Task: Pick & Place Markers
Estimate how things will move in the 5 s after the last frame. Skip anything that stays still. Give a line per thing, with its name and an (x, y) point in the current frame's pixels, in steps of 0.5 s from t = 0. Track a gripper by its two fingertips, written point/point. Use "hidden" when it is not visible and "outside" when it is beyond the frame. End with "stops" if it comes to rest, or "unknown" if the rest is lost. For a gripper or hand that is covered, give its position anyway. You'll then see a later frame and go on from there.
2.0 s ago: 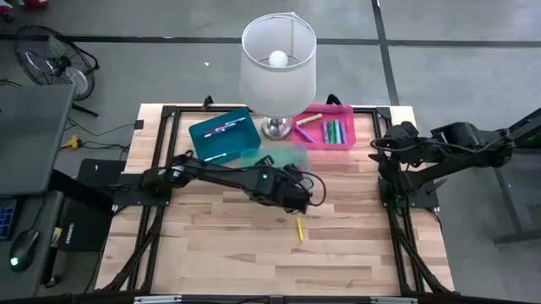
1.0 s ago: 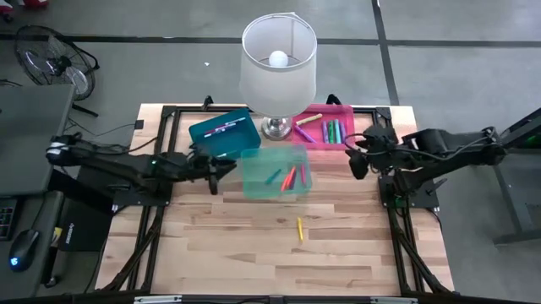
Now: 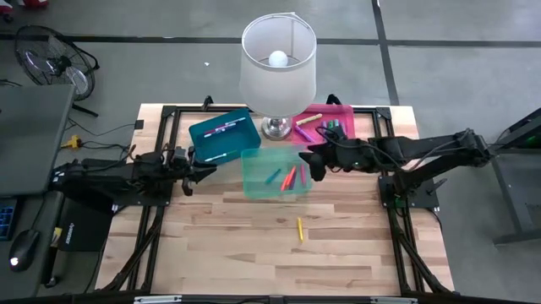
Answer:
robot's left gripper: (217, 167)/(217, 170) (212, 172)/(211, 175) (212, 177)/(211, 181) stops
robot's right gripper: (301, 155)/(309, 149) (283, 174)/(291, 167) (295, 201)/(304, 196) (296, 227)/(308, 222) (297, 230)/(309, 225) (297, 231)/(307, 227) (302, 228)/(308, 225) (310, 229)/(311, 228) (310, 217)/(311, 216) (301, 172)/(302, 172) (280, 158)/(282, 158)

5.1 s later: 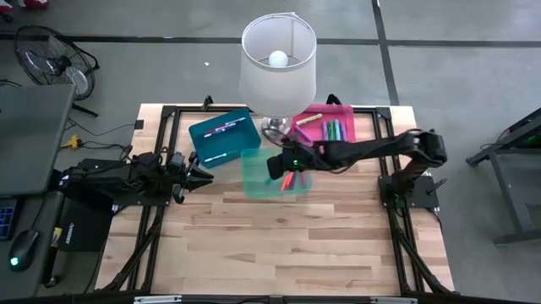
robot's right gripper: (275, 161)/(276, 161) (274, 170)/(276, 169) (289, 173)/(291, 172) (296, 176)/(302, 174) (295, 175)/(308, 171) (303, 166)/(317, 161) (328, 161)/(340, 151) (339, 170)/(351, 161) (333, 172)/(338, 165) (347, 164)/(350, 157) (348, 167)/(347, 157)

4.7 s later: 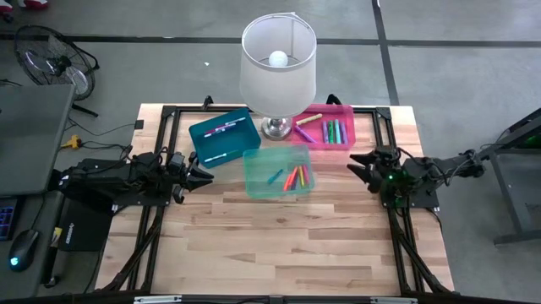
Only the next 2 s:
robot's right gripper: (348, 165)/(350, 157) (346, 166)/(345, 156) (339, 173)/(339, 161) stops

